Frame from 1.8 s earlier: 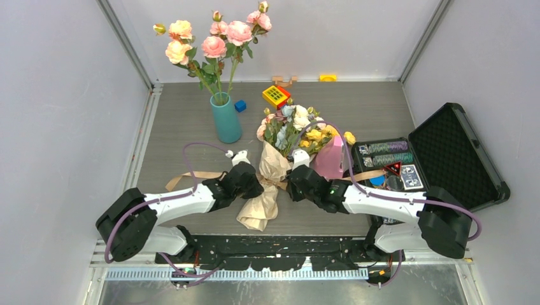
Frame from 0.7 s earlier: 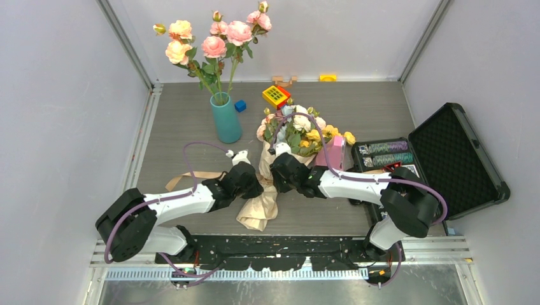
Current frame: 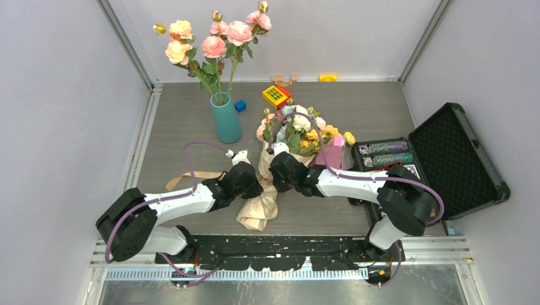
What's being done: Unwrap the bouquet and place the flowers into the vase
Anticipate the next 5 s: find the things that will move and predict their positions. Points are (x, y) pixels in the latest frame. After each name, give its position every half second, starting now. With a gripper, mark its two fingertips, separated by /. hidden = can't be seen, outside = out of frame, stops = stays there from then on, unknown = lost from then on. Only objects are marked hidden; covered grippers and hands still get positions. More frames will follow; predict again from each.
robot's left gripper: (261, 188)/(261, 188) (261, 188)/(261, 188) (261, 188)/(261, 188) (261, 188)/(261, 188) (261, 188)/(261, 188) (260, 188)/(261, 188) (259, 187)/(259, 187) (251, 179)/(262, 178) (258, 177)/(270, 177) (260, 177)/(267, 177) (263, 177)/(264, 177)
robot's right gripper: (275, 183)/(275, 183) (285, 184)/(285, 184) (281, 186)/(284, 185) (271, 182)/(275, 180) (273, 182)/(274, 181) (277, 183)/(278, 183) (285, 190)/(285, 190) (284, 190)/(285, 189) (277, 182)/(281, 180) (273, 182)/(277, 180) (272, 183)/(273, 183)

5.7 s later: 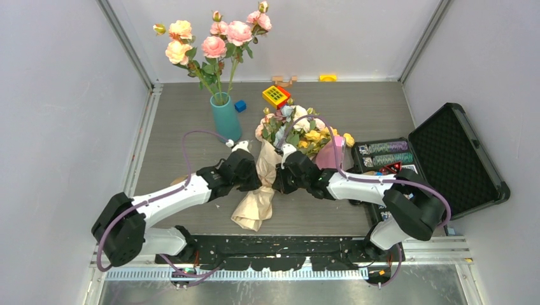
robot's left gripper: (258, 183)/(261, 183) (260, 175)/(269, 174) (261, 176)/(270, 176) (256, 180)/(265, 179) (257, 181)/(263, 180) (261, 182)/(261, 182) (263, 189)/(264, 189) (259, 180)/(266, 179) (261, 176)/(268, 174) (266, 175)/(272, 173) (263, 181)/(269, 179)

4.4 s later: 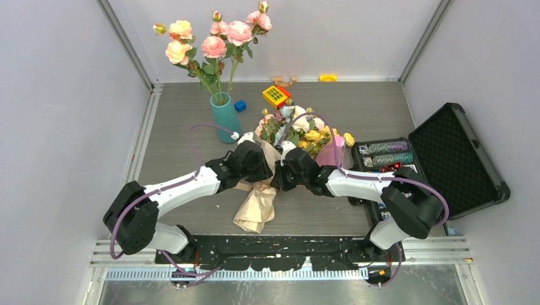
robot's left gripper: (265, 174)/(272, 173) (263, 181)/(269, 179) (261, 183)/(268, 181) (260, 184)/(267, 182) (260, 182)/(269, 180) (263, 181)/(267, 180) (263, 178)/(263, 178) (260, 176)/(261, 176) (256, 175)/(256, 174) stops
robot's right gripper: (272, 184)/(272, 184) (272, 184)/(272, 184) (272, 184)/(272, 184) (272, 184)/(272, 184) (272, 184)/(272, 184) (272, 184)/(273, 184) (277, 187)/(277, 187) (281, 192)/(281, 192) (285, 196)/(286, 196) (277, 184)/(282, 183) (273, 184)/(278, 183)

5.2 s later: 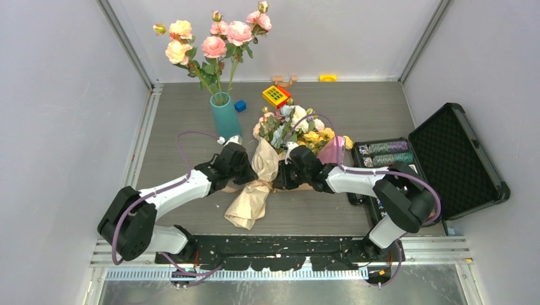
robot's left gripper: (256, 176)/(256, 176) (255, 176)/(255, 176) (249, 177)/(252, 176) (249, 172)/(259, 171) (261, 188)/(269, 186) (263, 190)/(270, 188) (265, 190)/(269, 189) (270, 187)/(271, 186) (268, 182)/(268, 182) (249, 174)/(250, 174) (231, 171)/(232, 170)
robot's right gripper: (274, 186)/(276, 185) (275, 186)/(275, 186) (279, 195)/(279, 195) (278, 195)/(278, 195) (278, 195)/(278, 195) (278, 195)/(278, 195) (277, 195)/(278, 195) (277, 195)/(278, 195) (278, 193)/(278, 193) (284, 190)/(284, 190) (291, 192)/(291, 192)

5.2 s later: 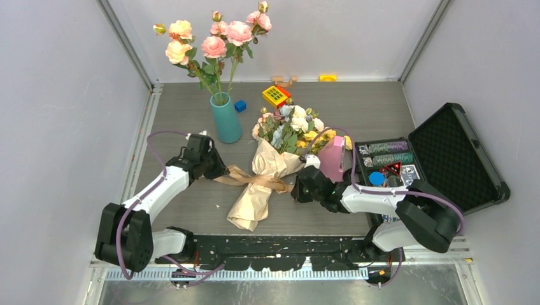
tan ribbon: (257, 180) (257, 180) (260, 181) (264, 182) (268, 183) (272, 184) (272, 184) (270, 183) (265, 181) (260, 180) (256, 179)
robot's left gripper: (228, 172)/(229, 171) (221, 172)/(235, 166) (239, 185)/(253, 180) (248, 174)/(265, 177) (258, 175)/(273, 181) (258, 177)/(269, 183) (260, 178)/(264, 179) (260, 178)/(260, 178) (248, 176)/(248, 176) (230, 173)/(230, 173) (219, 171)/(219, 171)
robot's right gripper: (292, 193)/(293, 193) (289, 192)/(296, 191) (284, 187)/(292, 186) (279, 184)/(286, 183) (279, 183)/(284, 182) (280, 182)/(283, 182) (282, 182)/(282, 182) (283, 179)/(283, 179) (286, 179)/(287, 179) (294, 181)/(294, 181) (301, 184)/(302, 184)

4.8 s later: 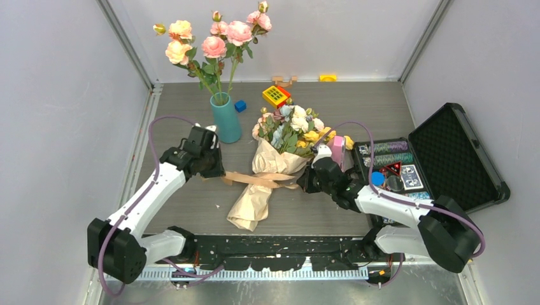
robot's left gripper: (224, 173)/(224, 173) (210, 169)/(211, 169) (198, 169)/(203, 168) (193, 169)/(211, 166) (209, 163)/(228, 163) (215, 160)/(234, 160) stops
robot's right gripper: (298, 181)/(299, 181) (304, 186)/(304, 186) (304, 186)/(310, 186) (300, 183)/(311, 181) (282, 183)/(292, 179) (265, 189)/(274, 183) (261, 178)/(270, 172) (260, 181)/(268, 175) (264, 178)/(264, 177) (264, 174)/(264, 174) (270, 170)/(270, 170)

